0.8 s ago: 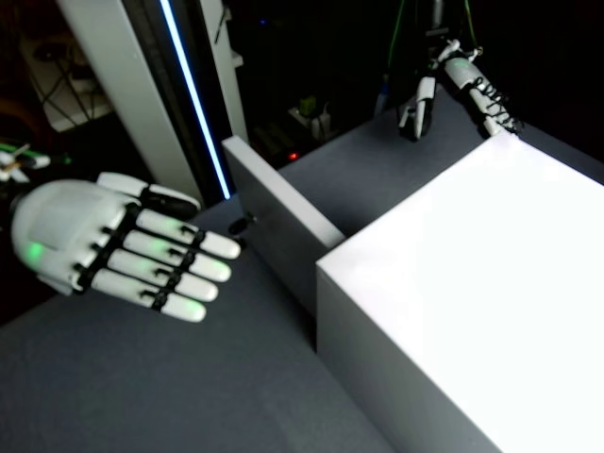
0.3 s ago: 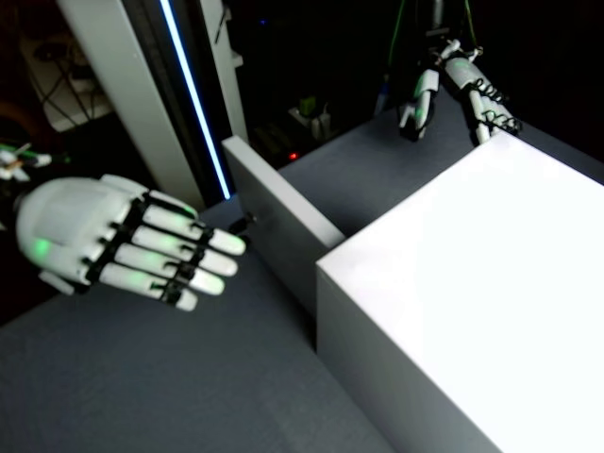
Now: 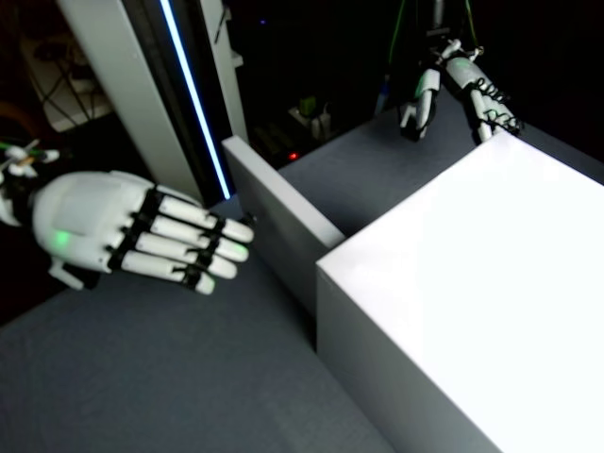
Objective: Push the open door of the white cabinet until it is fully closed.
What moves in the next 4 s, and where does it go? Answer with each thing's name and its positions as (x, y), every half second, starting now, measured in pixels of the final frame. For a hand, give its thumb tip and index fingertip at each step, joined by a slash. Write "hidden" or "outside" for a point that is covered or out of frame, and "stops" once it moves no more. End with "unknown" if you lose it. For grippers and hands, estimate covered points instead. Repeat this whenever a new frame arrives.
white cabinet door: (281, 229) (300, 220) (336, 211) (361, 208) (383, 211) hidden hidden hidden hidden
left robot hand: (202, 211)/(251, 236) (225, 191)/(282, 211) (258, 191)/(317, 199) (291, 184)/(345, 183) (319, 176)/(371, 169) (329, 170)/(389, 170) (323, 165)/(391, 172) (283, 164)/(347, 169) (236, 176)/(297, 205)
right robot hand: (420, 133)/(488, 142) (420, 134)/(488, 142) (422, 133)/(491, 140) (426, 133)/(496, 138) (435, 132)/(504, 134) (442, 131)/(507, 132) (444, 128)/(508, 130) (444, 125)/(510, 125) (438, 123)/(517, 118)

